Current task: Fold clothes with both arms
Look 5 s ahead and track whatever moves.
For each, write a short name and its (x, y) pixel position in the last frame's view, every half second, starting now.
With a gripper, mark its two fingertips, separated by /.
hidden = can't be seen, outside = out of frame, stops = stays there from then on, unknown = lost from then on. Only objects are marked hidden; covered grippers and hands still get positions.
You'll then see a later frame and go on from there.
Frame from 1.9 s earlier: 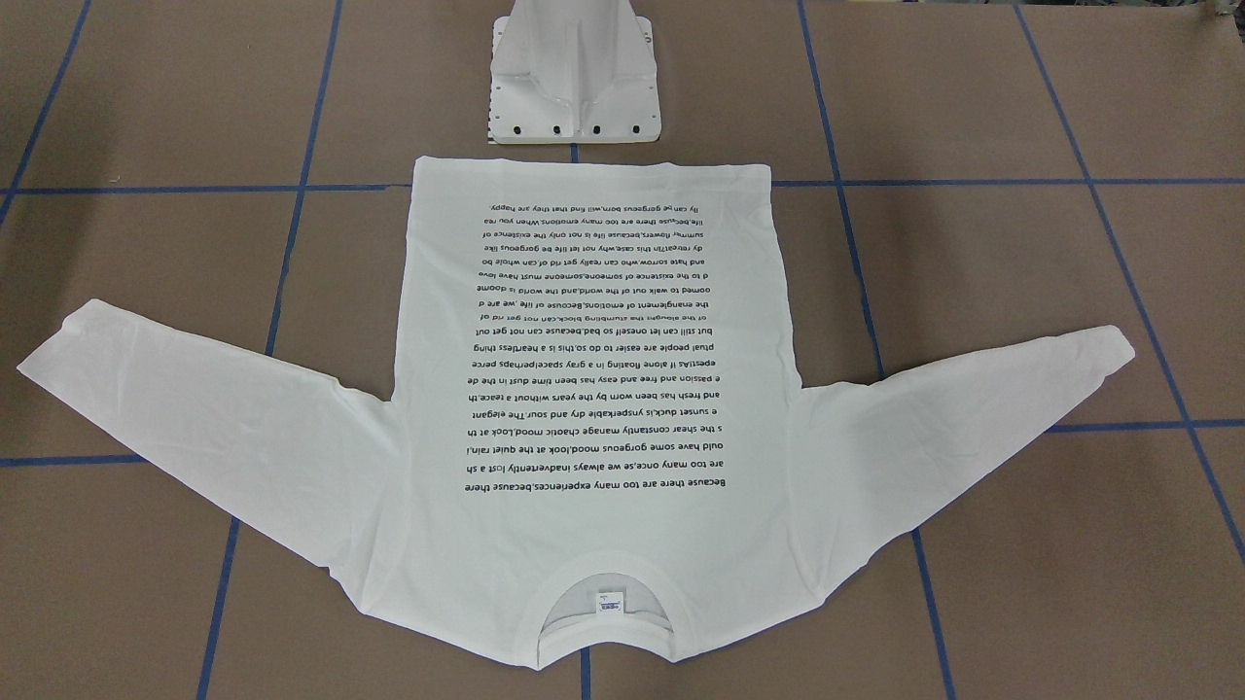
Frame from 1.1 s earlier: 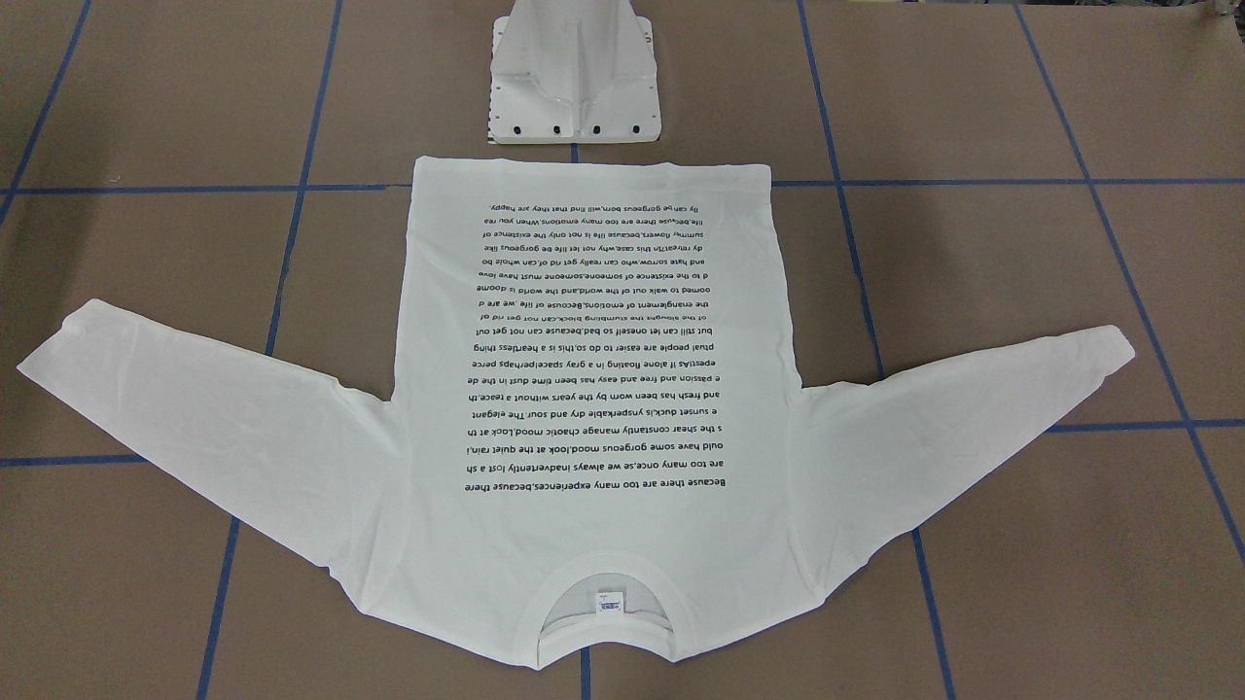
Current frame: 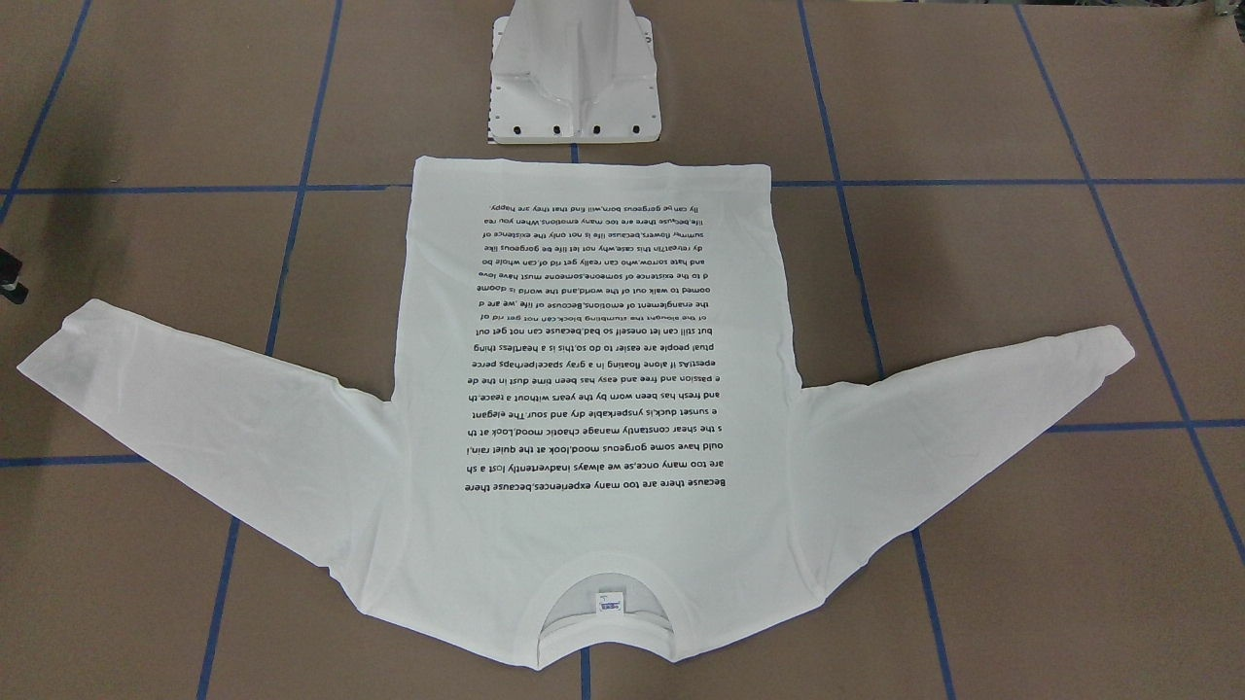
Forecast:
white long-sleeve shirt with black text: (588, 418) (588, 418) (588, 418) (588, 418) (588, 418) (589, 418) (598, 417) (609, 415) (621, 415) (634, 415) (646, 416)
robot's right gripper: (16, 300)/outside (84, 314)/(14, 318) (89, 326)/(23, 331) (90, 333)/(37, 336) (86, 339)/(58, 342) (86, 334)/(84, 335) (118, 303)/(116, 304) (262, 285)/(260, 286) (469, 229)/(467, 231) (586, 224)/(584, 225) (631, 277)/(629, 278)

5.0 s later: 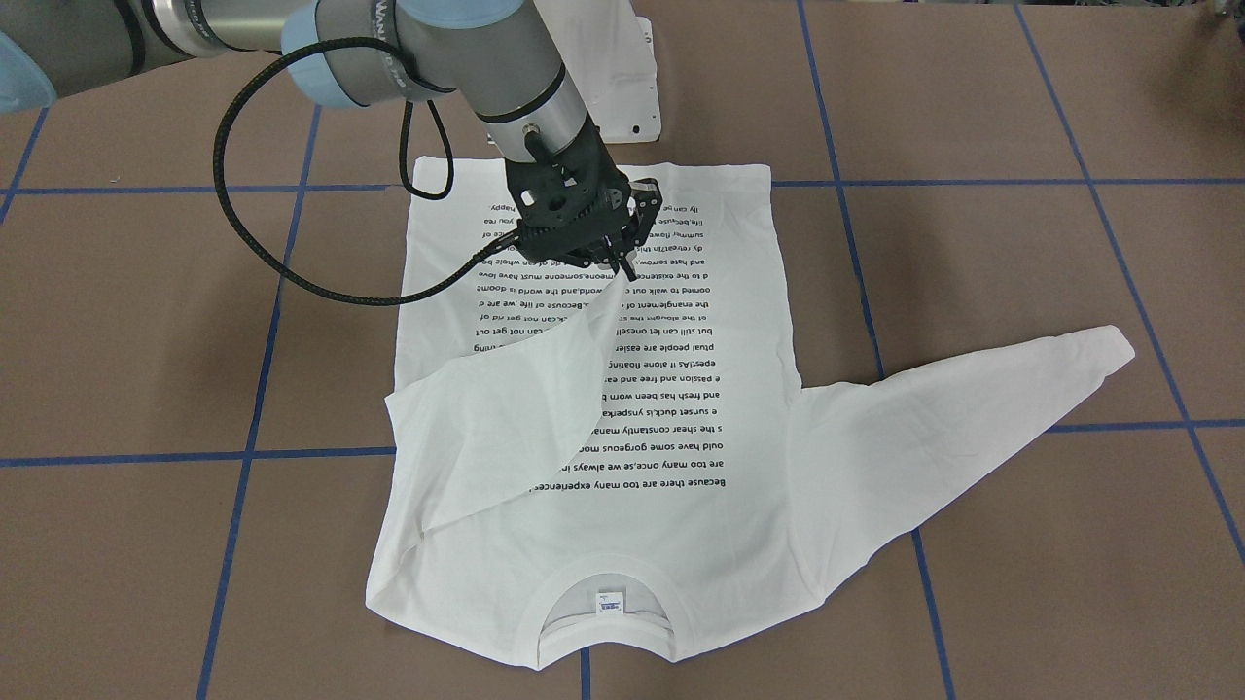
robot's left gripper: outside outside outside outside outside outside outside outside outside outside/(1212, 393) (1226, 365)/(1159, 364)
robot's right gripper: (630, 276)/(628, 277) (670, 275)/(667, 276) (659, 265)/(657, 267) (655, 299)/(653, 301) (702, 298)/(700, 298) (728, 312)/(726, 313) (770, 305)/(725, 320) (771, 311)/(703, 330) (757, 351)/(691, 364) (760, 358)/(690, 369) (681, 339)/(601, 343)

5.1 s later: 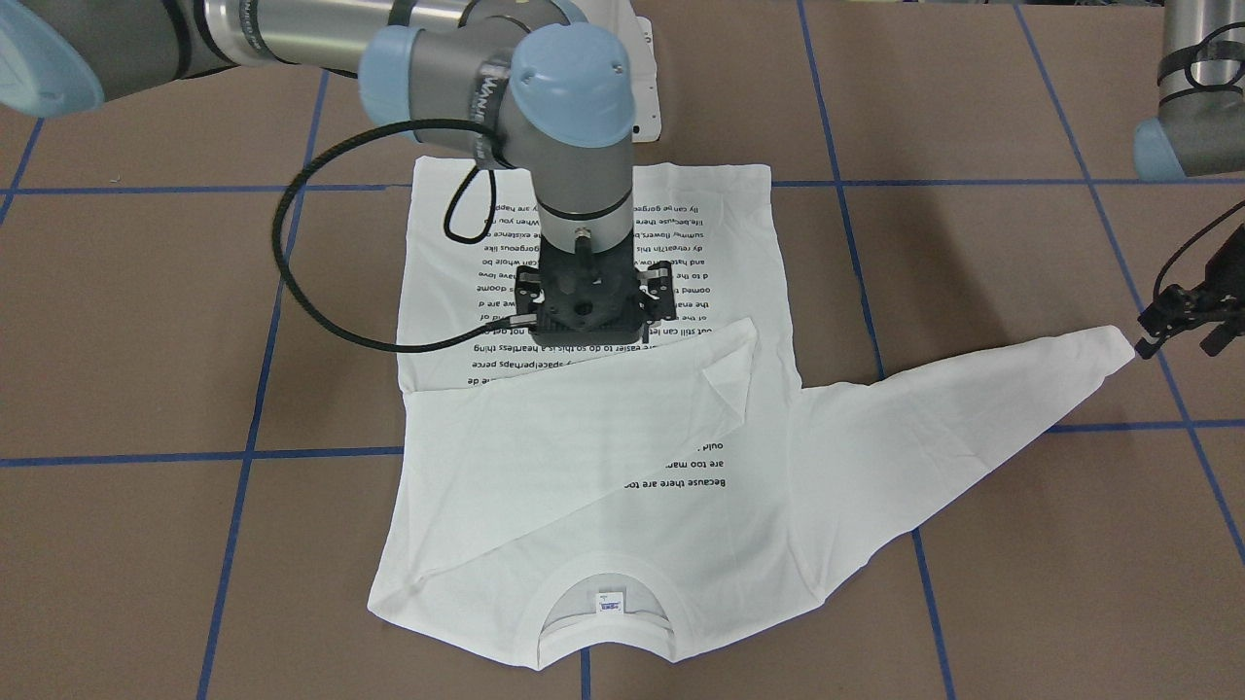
white long-sleeve shirt with black text: (648, 416) (648, 416) (648, 416) (648, 416) (648, 416) (646, 417) (643, 418) (633, 419) (619, 418) (606, 416) (602, 414)
robot's left gripper: (1206, 354)/(1143, 356) (1142, 332)/(1098, 342) (1131, 324)/(1093, 336) (1120, 327)/(1087, 337) (1108, 336)/(1090, 341) (1075, 339)/(1073, 339) (1037, 358)/(1035, 359) (990, 424)/(986, 425) (842, 469)/(839, 470) (649, 401)/(645, 401) (571, 314)/(567, 315)
robot's right gripper: (645, 337)/(563, 340) (524, 312)/(436, 319) (513, 307)/(426, 314) (512, 307)/(425, 314) (510, 308)/(423, 315) (485, 308)/(398, 315) (384, 317)/(294, 325) (279, 338)/(184, 345) (161, 339)/(62, 349) (112, 334)/(13, 343) (108, 337)/(10, 344)

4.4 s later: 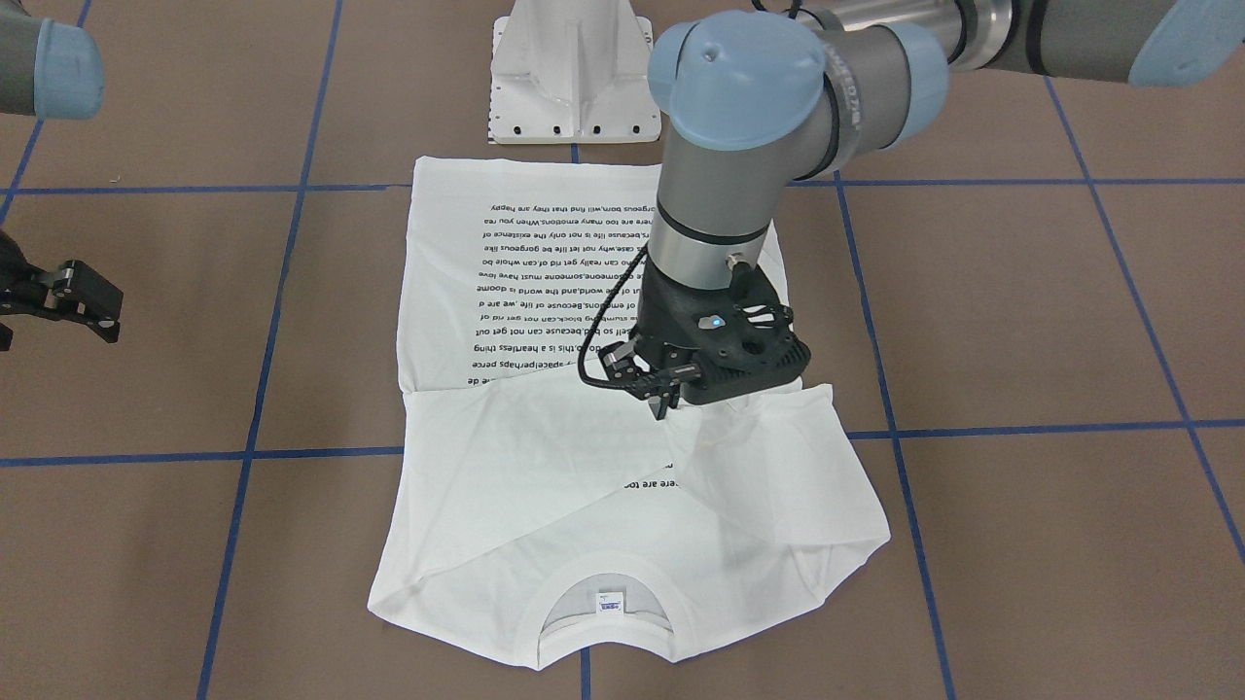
robot's left gripper: (668, 413)/(664, 414) (578, 324)/(575, 324) (532, 277)/(529, 277) (507, 266)/(504, 267) (469, 306)/(466, 307) (447, 322)/(440, 322) (460, 311)/(401, 314) (551, 270)/(478, 268) (661, 230)/(590, 222) (721, 217)/(652, 206) (730, 216)/(661, 205)
robot's right gripper: (113, 335)/(14, 343) (109, 336)/(11, 344) (107, 347)/(10, 354) (103, 357)/(8, 365) (102, 359)/(7, 366) (101, 361)/(6, 368) (105, 361)/(11, 368) (135, 327)/(46, 334) (243, 279)/(163, 280) (389, 228)/(325, 226) (451, 169)/(391, 164)

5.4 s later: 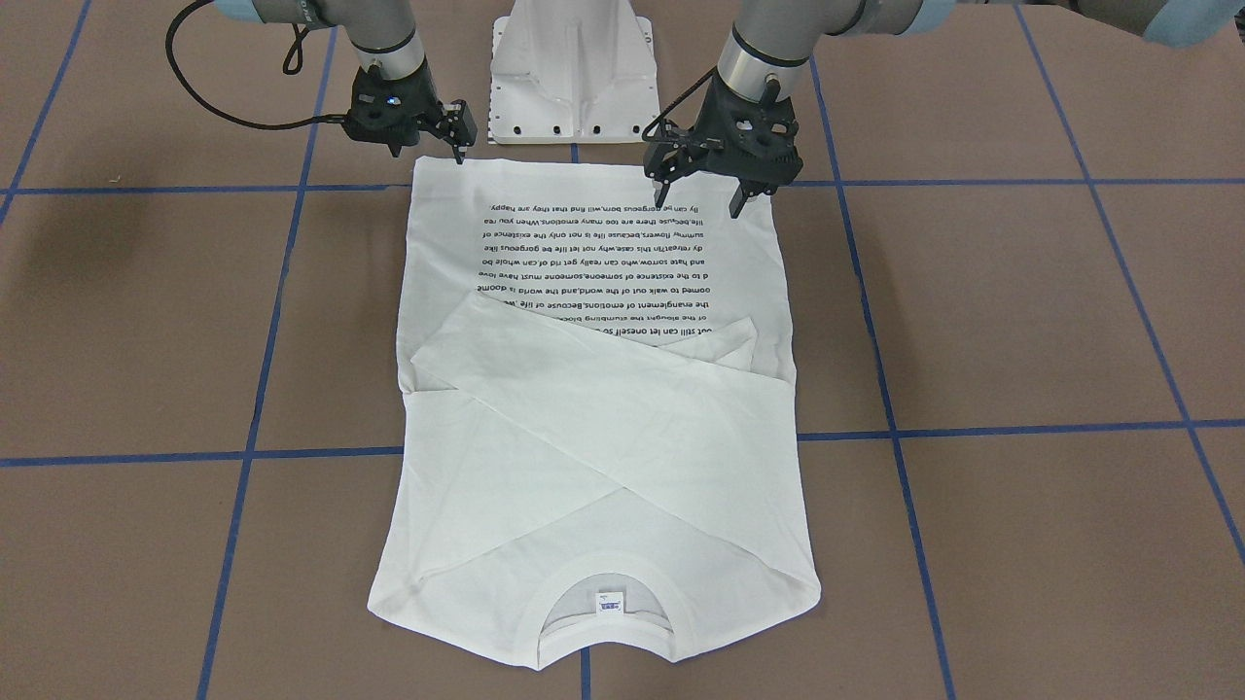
robot's left gripper: (728, 215)/(660, 204) (723, 214)/(654, 203) (722, 216)/(654, 205) (721, 216)/(652, 205) (722, 216)/(653, 205) (725, 218)/(657, 208) (771, 219)/(707, 216) (782, 188)/(730, 192) (771, 166)/(725, 173) (772, 169)/(731, 176) (771, 171)/(734, 178)
robot's right gripper: (459, 162)/(400, 155) (457, 168)/(403, 162) (449, 173)/(404, 167) (444, 175)/(403, 169) (439, 173)/(413, 169) (429, 171)/(426, 171) (437, 172)/(434, 171) (449, 173)/(446, 172) stops

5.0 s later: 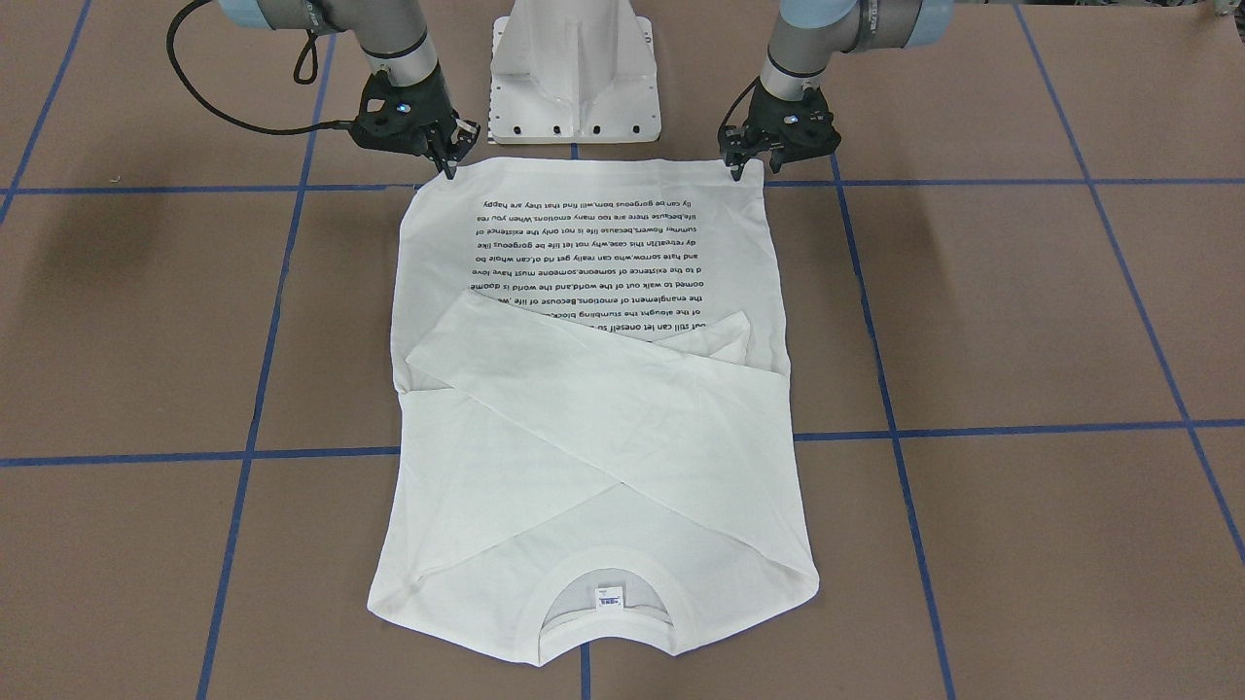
white long-sleeve shirt with black text: (591, 408) (591, 408) (592, 408) (594, 403) (596, 399) (598, 379) (601, 348) (603, 317) (605, 326) (607, 345) (609, 363)
robot's left gripper: (771, 171)/(734, 178) (763, 175)/(738, 180) (753, 174)/(740, 176) (744, 170)/(742, 170) (747, 140)/(745, 141) (750, 100)/(747, 100) (739, 66)/(737, 66) (742, 51)/(740, 51) (738, 66)/(735, 66) (756, 110)/(754, 110) (777, 158)/(774, 158)
robot's right gripper: (451, 176)/(448, 176) (450, 178)/(447, 178) (448, 179)/(445, 179) (446, 182)/(443, 181) (437, 180)/(434, 180) (412, 147)/(410, 146) (404, 95)/(400, 95) (402, 77)/(398, 77) (423, 128)/(420, 128) (411, 162)/(408, 162) (405, 198)/(402, 197)

